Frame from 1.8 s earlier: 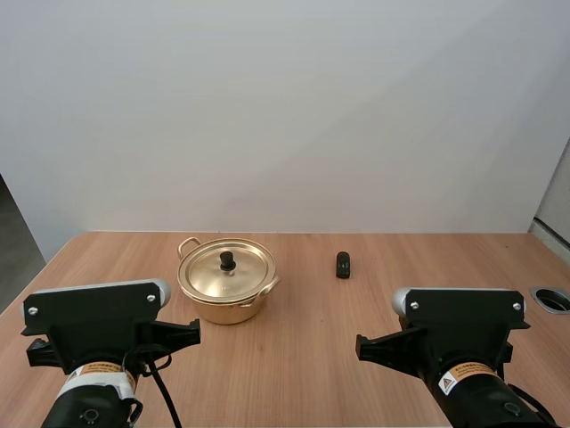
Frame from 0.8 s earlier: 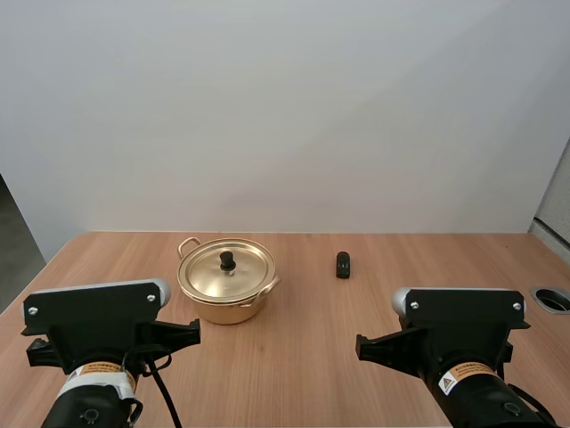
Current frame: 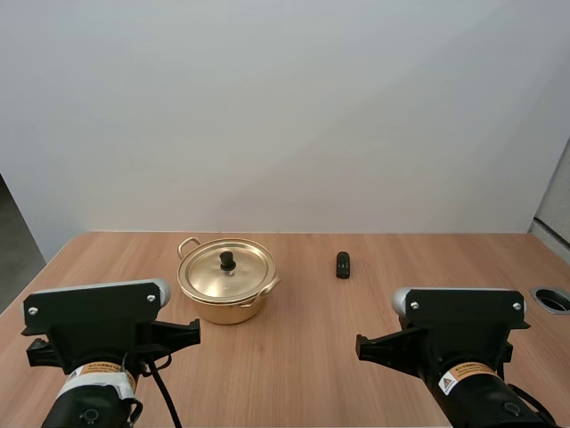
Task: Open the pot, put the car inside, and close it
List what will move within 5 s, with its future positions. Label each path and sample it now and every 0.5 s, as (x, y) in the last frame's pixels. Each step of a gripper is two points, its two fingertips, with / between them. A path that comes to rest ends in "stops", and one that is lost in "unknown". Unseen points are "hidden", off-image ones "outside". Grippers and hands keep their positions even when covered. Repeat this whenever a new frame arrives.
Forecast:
robot's left gripper: (135, 305)/(135, 305) (135, 305)/(135, 305) (131, 281)/(131, 281) (78, 227)/(78, 227) (113, 199)/(113, 199) (177, 208)/(177, 208) (190, 214)/(206, 219) (206, 231)/(232, 241) (206, 247)/(237, 259) (218, 249)/(246, 260) (227, 256)/(239, 261)
robot's right gripper: (408, 316)/(408, 316) (408, 316)/(408, 316) (421, 305)/(421, 305) (469, 209)/(469, 209) (411, 251)/(411, 251) (391, 257)/(391, 257) (390, 259)/(390, 259) (390, 259)/(390, 259) (392, 259)/(392, 259) stops

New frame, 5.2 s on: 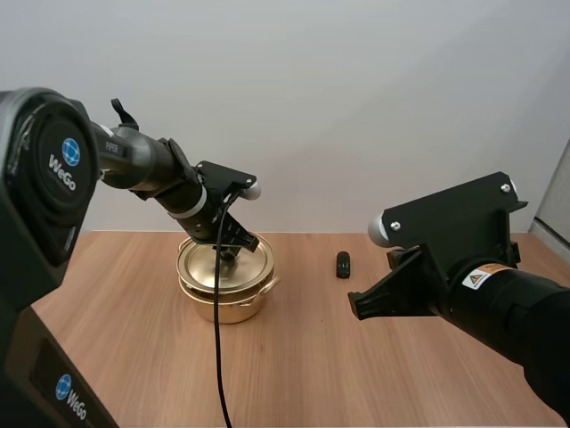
gold pot lid with black knob: (225, 261) (220, 190) (154, 99) (126, 58) (123, 66) (122, 70) (124, 74) (123, 79) (122, 80) (122, 82) (127, 84)
small black toy car: (343, 265) (343, 265) (343, 265) (343, 265) (343, 265) (343, 265) (343, 265) (343, 265) (343, 266) (343, 239) (299, 225)
robot's left gripper: (228, 247)/(239, 252) (216, 171)/(232, 175) (137, 77)/(162, 82) (94, 21)/(129, 29) (94, 29)/(128, 38) (98, 36)/(132, 45) (100, 39)/(134, 48) (101, 46)/(134, 55) (102, 50)/(134, 59) stops
robot's right gripper: (396, 260)/(396, 260) (407, 246)/(407, 246) (402, 185)/(402, 185) (355, 181)/(375, 176) (331, 209)/(360, 200) (329, 232)/(358, 224) (330, 247)/(357, 239) (329, 258)/(357, 250) (329, 265)/(350, 260) (331, 242)/(346, 239) (284, 205)/(300, 200)

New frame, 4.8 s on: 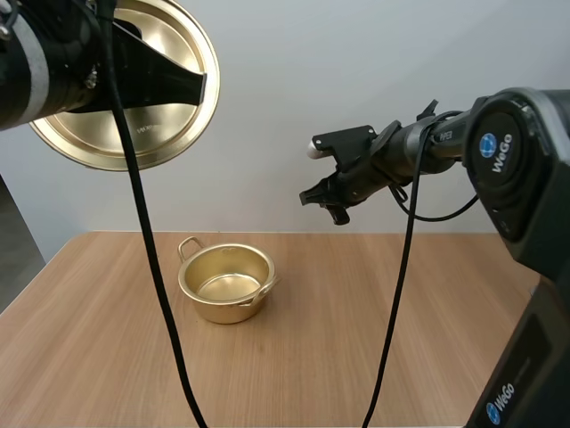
gold pot lid with black knob: (123, 82) (133, 86) (141, 86) (149, 93) (153, 101) (157, 109) (177, 147) (206, 202) (221, 245) (221, 261) (223, 264)
small black toy car: (337, 212) (242, 243) (231, 263) (237, 274) (230, 283) (220, 292) (216, 295) (216, 295) (216, 295) (216, 295) hidden
robot's left gripper: (102, 50)/(134, 59) (108, 54)/(140, 62) (115, 56)/(147, 61) (127, 67)/(158, 71) (130, 70)/(161, 74) (124, 49)/(155, 55) (159, 123)/(179, 128) (209, 188)/(222, 194) (226, 230)/(237, 237) (224, 245)/(235, 251) (227, 254)/(238, 260)
robot's right gripper: (318, 202)/(334, 198) (212, 233)/(226, 227) (204, 256)/(217, 248) (209, 271)/(221, 261) (210, 275)/(226, 260) (253, 209)/(253, 209) (329, 139)/(329, 139) (413, 107)/(413, 107) (438, 123)/(438, 123) stops

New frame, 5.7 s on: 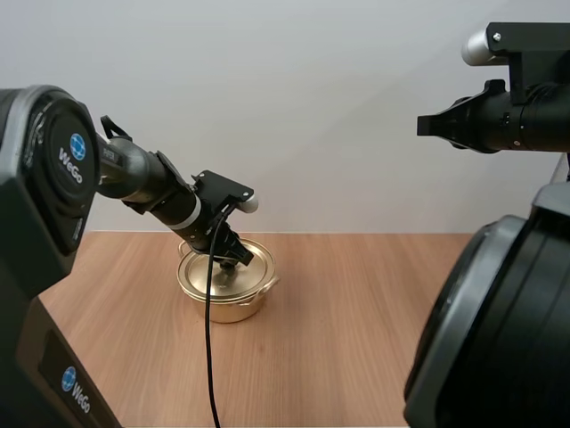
robot's left gripper: (226, 257)/(237, 264) (206, 185)/(243, 201) (202, 153)/(252, 162) (158, 134)/(229, 151) (132, 208)/(165, 212) (154, 267)/(154, 267) (168, 291)/(168, 291) (171, 304)/(171, 304) stops
robot's right gripper: (437, 124)/(437, 124) (437, 123)/(437, 123) (437, 128)/(437, 128) (434, 119)/(434, 119) (418, 155)/(418, 155) (417, 160)/(417, 160) (416, 158)/(416, 158) (414, 168)/(414, 168) (415, 166)/(415, 166) (381, 198)/(381, 198) (383, 177)/(383, 177)

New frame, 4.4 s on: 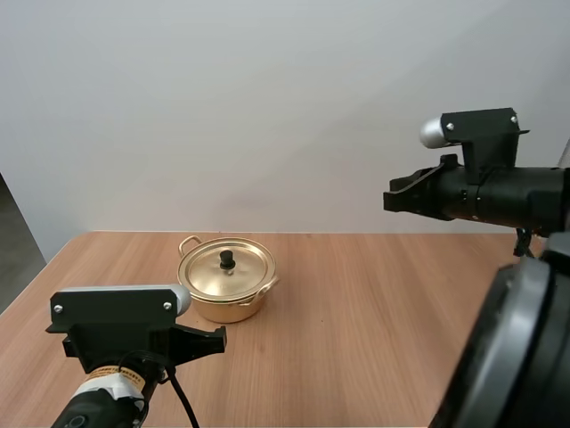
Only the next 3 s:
robot's right gripper: (395, 188)/(395, 188) (372, 190)/(372, 190) (416, 161)/(416, 161) (435, 229)/(435, 229) (435, 265)/(435, 265) (444, 286)/(444, 286) (417, 316)/(417, 316)

